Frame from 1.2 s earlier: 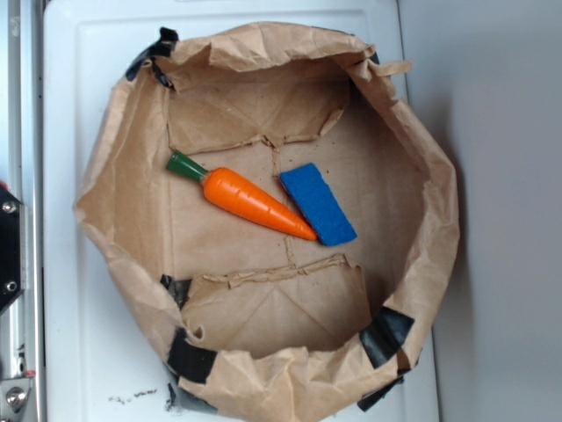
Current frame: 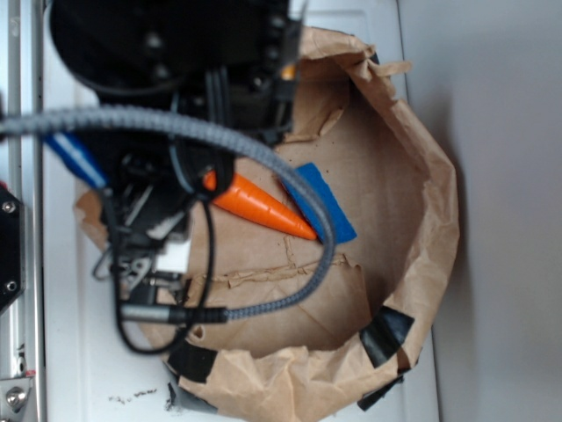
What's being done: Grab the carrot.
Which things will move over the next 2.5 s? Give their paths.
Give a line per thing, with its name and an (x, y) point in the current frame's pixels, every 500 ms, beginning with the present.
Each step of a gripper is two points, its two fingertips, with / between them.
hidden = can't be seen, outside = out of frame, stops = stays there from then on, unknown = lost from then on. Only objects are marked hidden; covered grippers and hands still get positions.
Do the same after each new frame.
blue rectangular sponge: (318, 204) (318, 204) (318, 204) (318, 204) (335, 197) (351, 191)
black robot gripper: (180, 189)/(211, 123) (169, 200)/(202, 138) (203, 198)/(233, 145) (240, 209)/(265, 166) (249, 211)/(269, 175) (253, 209)/(268, 178)

